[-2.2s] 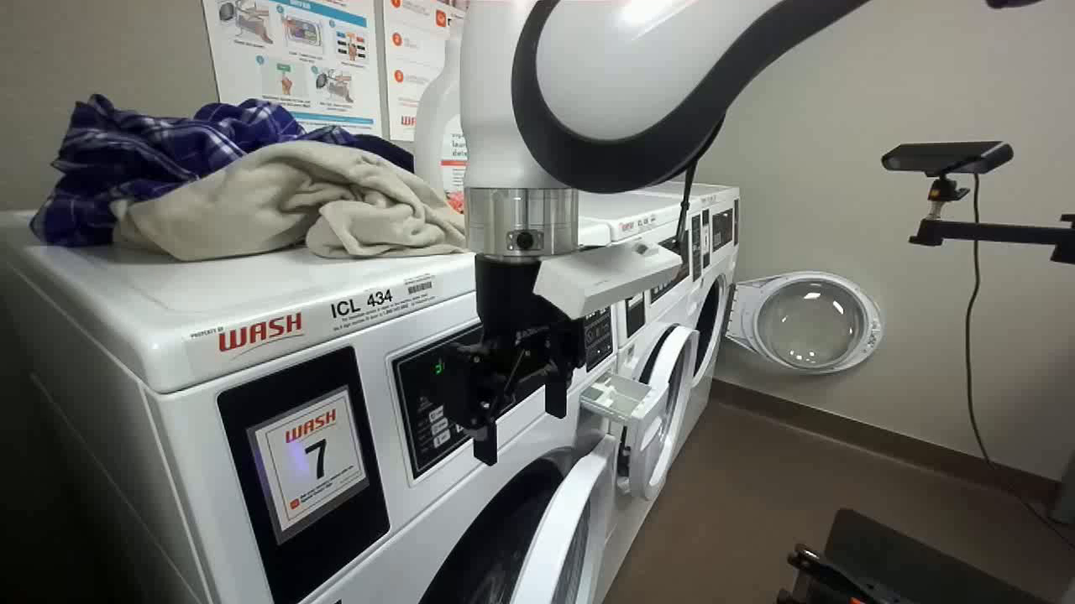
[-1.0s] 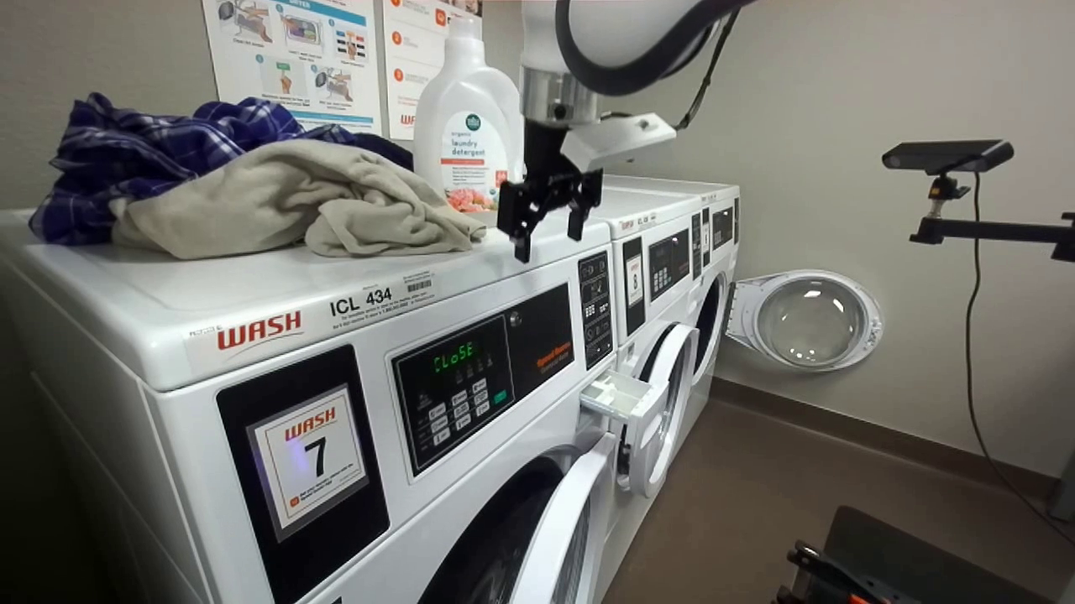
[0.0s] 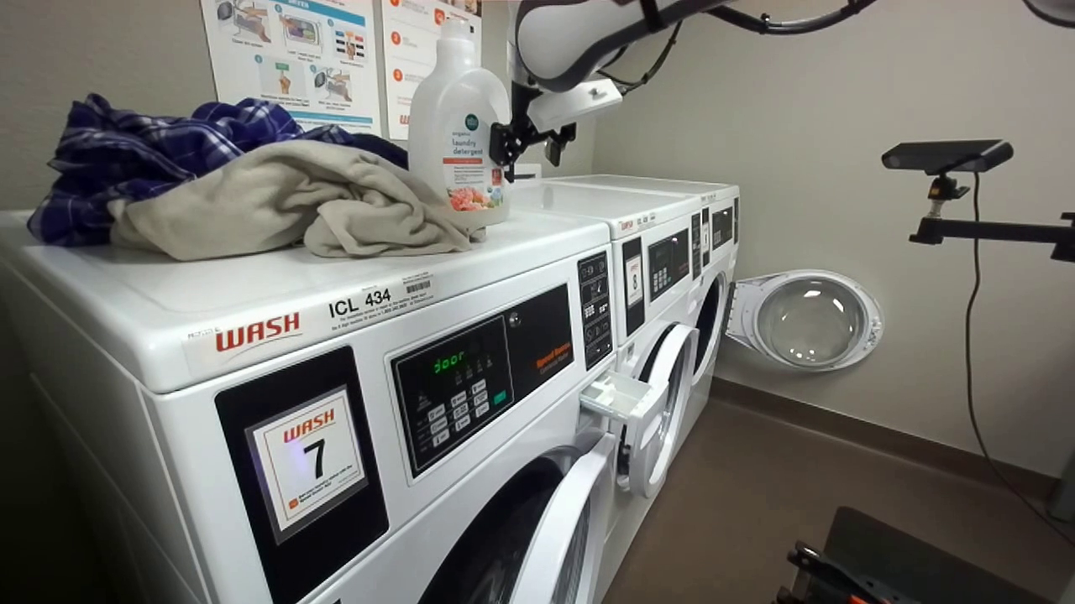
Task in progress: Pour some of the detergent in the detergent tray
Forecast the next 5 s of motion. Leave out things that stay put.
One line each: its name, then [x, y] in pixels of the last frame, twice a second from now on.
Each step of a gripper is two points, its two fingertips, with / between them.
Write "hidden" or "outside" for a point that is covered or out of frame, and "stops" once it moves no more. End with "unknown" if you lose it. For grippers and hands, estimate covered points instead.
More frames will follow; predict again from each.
white laundry detergent bottle: [459, 138] [449, 138] [452, 138] [453, 138] [447, 137] [437, 137] [428, 136] [420, 133] [411, 131] stops
gripper: [552, 163]/[510, 178] [538, 129]/[495, 142] [549, 109]/[506, 120] [549, 121]/[510, 134] [531, 146]/[496, 153] [506, 155]/[477, 156] [498, 159]/[477, 158] [478, 154]/[459, 156] [456, 135]/[440, 136] [443, 138]/[432, 141] [428, 141]/[425, 142]

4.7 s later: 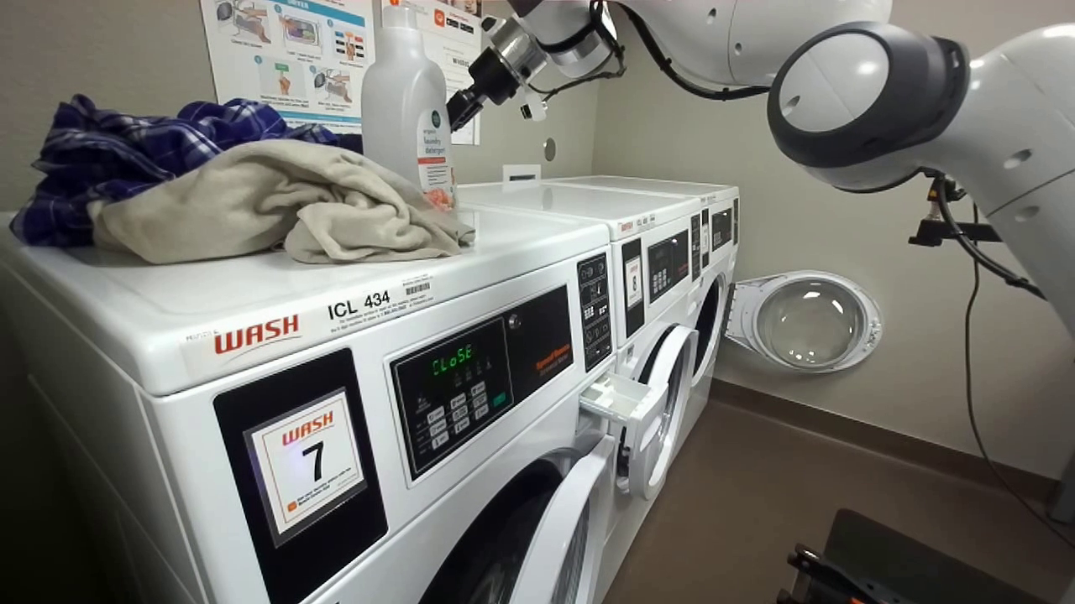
white laundry detergent bottle: [406, 131] [405, 131] [403, 128] [402, 117] [408, 92] [438, 81] [468, 75] [497, 70] [528, 65] [576, 62] [624, 81]
gripper: [435, 140]/[429, 142] [427, 141]/[424, 142] [432, 142]/[427, 142] [438, 135]/[432, 134] [448, 110]/[442, 109] [476, 90]/[469, 90] [493, 56]/[485, 57] [525, 47]/[518, 50] [562, 46]/[555, 49] [612, 43]/[604, 45] [656, 60]/[649, 63]

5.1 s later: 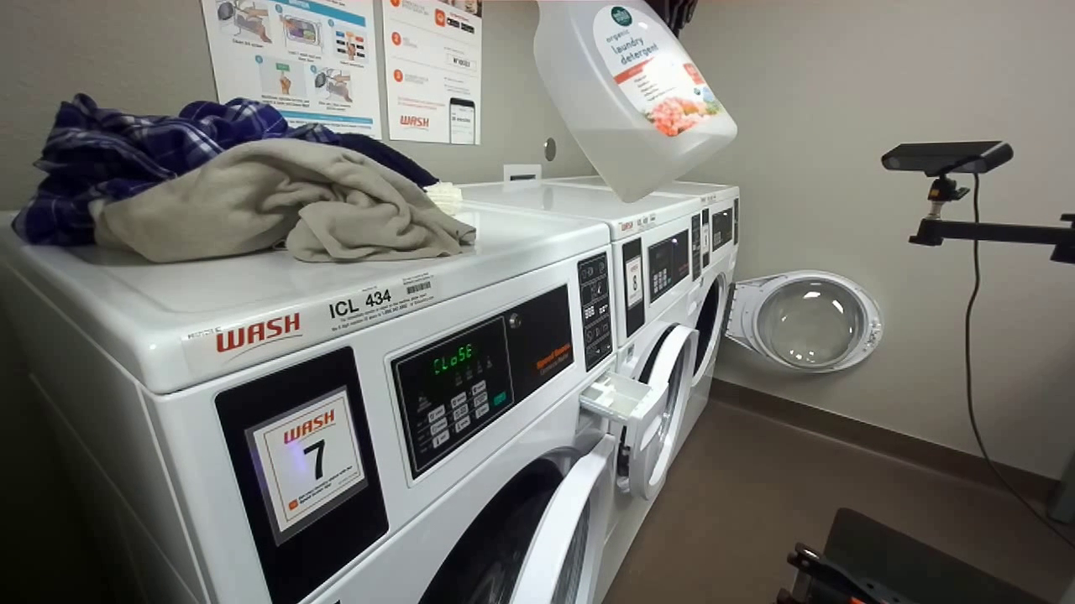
white laundry detergent bottle: [630, 84] [647, 97] [647, 107] [647, 107] [648, 121] [685, 149] [724, 181] [743, 202] [771, 211] [810, 211] [823, 211]
gripper: [662, 63]/[655, 65] [684, 75]/[676, 77] [680, 87]/[672, 89] [680, 87]/[672, 89] [681, 100]/[674, 103] [713, 116]/[706, 120] [746, 139]/[741, 146] [755, 157]/[751, 165] [774, 163]/[773, 172] [797, 168]/[800, 176] [795, 169]/[800, 177]

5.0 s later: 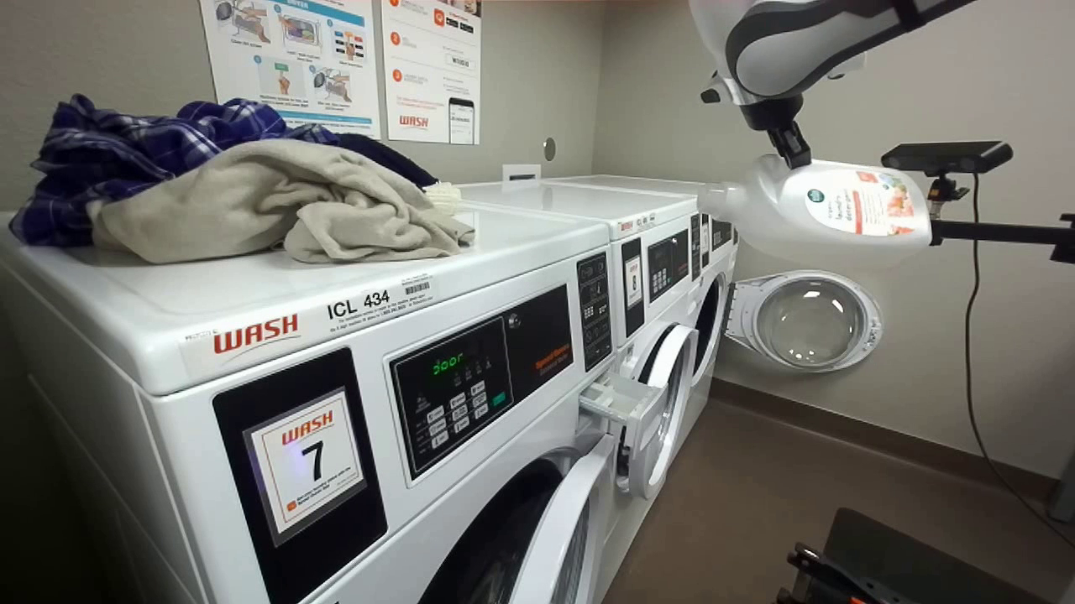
white laundry detergent bottle: [823, 211] [804, 210] [775, 202] [757, 192] [751, 181] [751, 175] [749, 174] [748, 186] [745, 207] [741, 233] [708, 199]
gripper: [795, 169]/[800, 177] [768, 170]/[775, 177] [736, 168]/[744, 176] [717, 158]/[725, 165] [704, 146]/[714, 152] [702, 138]/[712, 144] [700, 139]/[710, 145] [698, 146]/[708, 151] [699, 174]/[708, 181] [702, 194]/[711, 202] [692, 172]/[698, 181]

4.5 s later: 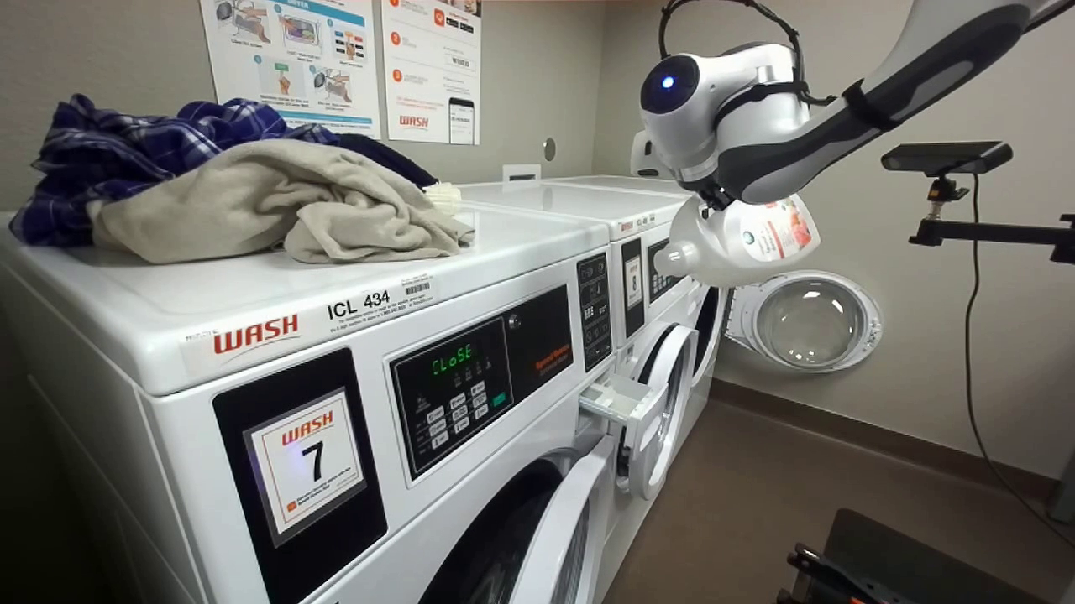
white laundry detergent bottle: [741, 235] [705, 196] [670, 158] [614, 115] [550, 88] [508, 76] [500, 104] [514, 134] [524, 140] stops
gripper: [702, 195]/[710, 203] [691, 168]/[697, 177] [671, 109]/[673, 119] [638, 82]/[634, 88] [588, 74]/[579, 77] [553, 68]/[543, 69] [543, 100]/[533, 102] [559, 130]/[549, 132] [588, 126]/[569, 131] [615, 107]/[575, 116] [644, 79]/[606, 89]

